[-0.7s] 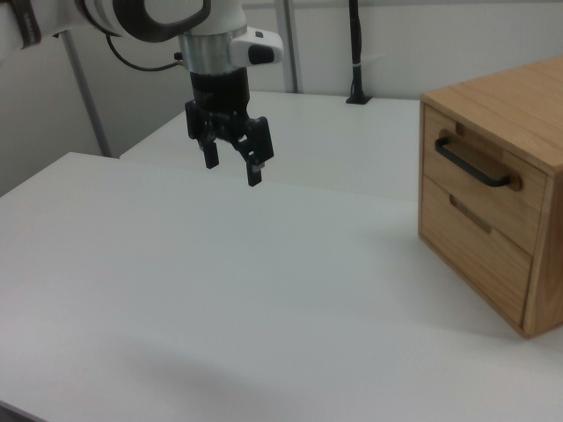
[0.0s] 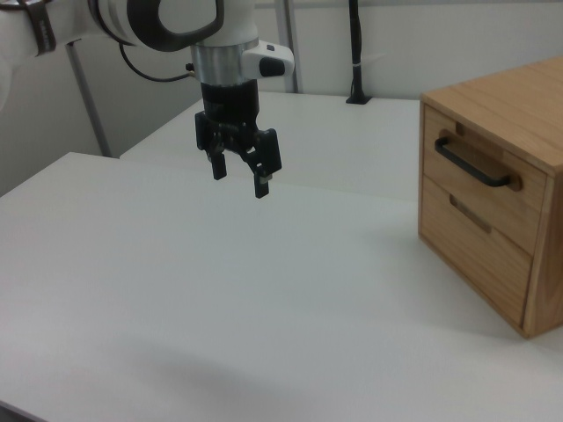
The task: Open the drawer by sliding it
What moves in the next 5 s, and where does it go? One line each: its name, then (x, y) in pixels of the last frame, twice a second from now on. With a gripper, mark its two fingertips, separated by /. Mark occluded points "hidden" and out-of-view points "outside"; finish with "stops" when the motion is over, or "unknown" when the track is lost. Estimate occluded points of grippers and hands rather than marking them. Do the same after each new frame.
wooden drawer with black handle: (526, 158) (526, 158) (526, 158) (526, 158) (526, 158) (526, 158) (526, 158) (526, 158) (526, 158) (526, 158) (497, 169)
gripper: (263, 196)/(224, 180) (263, 196)/(224, 181) (270, 192)/(229, 178) (302, 159)/(252, 159) (336, 124)/(287, 145) (384, 119)/(346, 154) (427, 127)/(401, 166) (462, 150)/(442, 188) (461, 156)/(454, 170) (460, 156)/(456, 165) (438, 161)/(433, 169)

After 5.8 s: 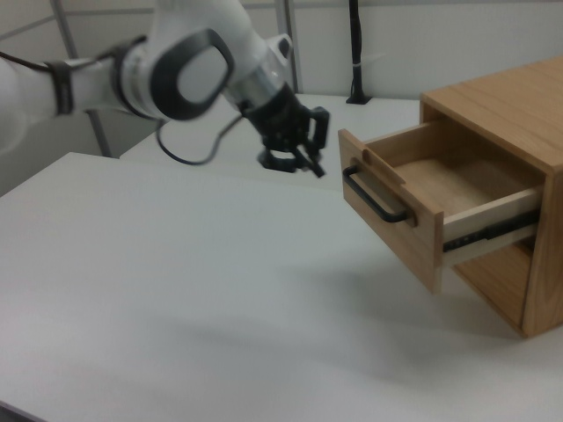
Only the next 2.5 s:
gripper: (323, 174)/(321, 175) (267, 192)/(259, 196) (226, 185)/(201, 183) (207, 188)/(168, 177) (200, 191)/(161, 178) (199, 193)/(159, 180)

